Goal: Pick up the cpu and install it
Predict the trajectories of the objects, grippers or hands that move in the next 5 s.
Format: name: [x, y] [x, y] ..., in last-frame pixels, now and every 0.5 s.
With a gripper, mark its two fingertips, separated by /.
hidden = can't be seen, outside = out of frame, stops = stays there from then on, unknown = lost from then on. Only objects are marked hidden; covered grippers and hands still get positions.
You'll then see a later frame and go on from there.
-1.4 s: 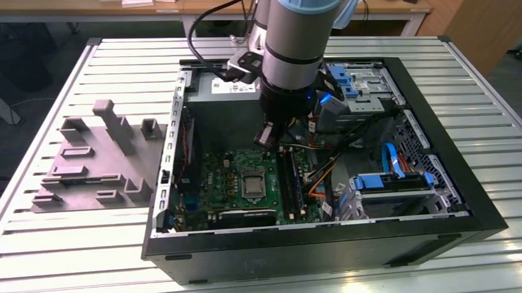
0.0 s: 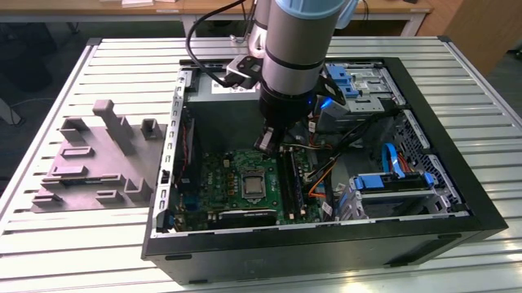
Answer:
gripper: [274, 157]/[274, 157] [274, 157]/[274, 158] [274, 157]/[274, 158] [274, 159]/[274, 160] [274, 163]/[274, 163] [274, 164]/[274, 165] [274, 166]/[274, 166] [274, 167]/[274, 168] [274, 169]/[274, 170] stops

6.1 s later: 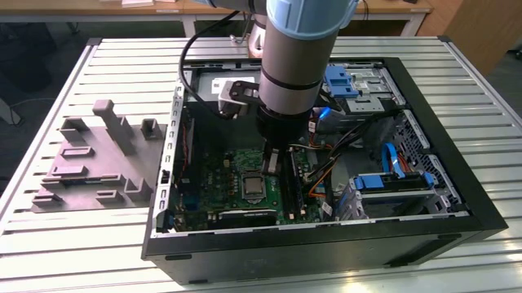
gripper: [273, 175]/[273, 175] [274, 176]/[274, 176] [274, 177]/[274, 178] [273, 180]/[273, 180] [273, 181]/[273, 182] [273, 183]/[273, 184] [273, 185]/[273, 186] [274, 187]/[274, 187] [274, 189]/[274, 189] stops

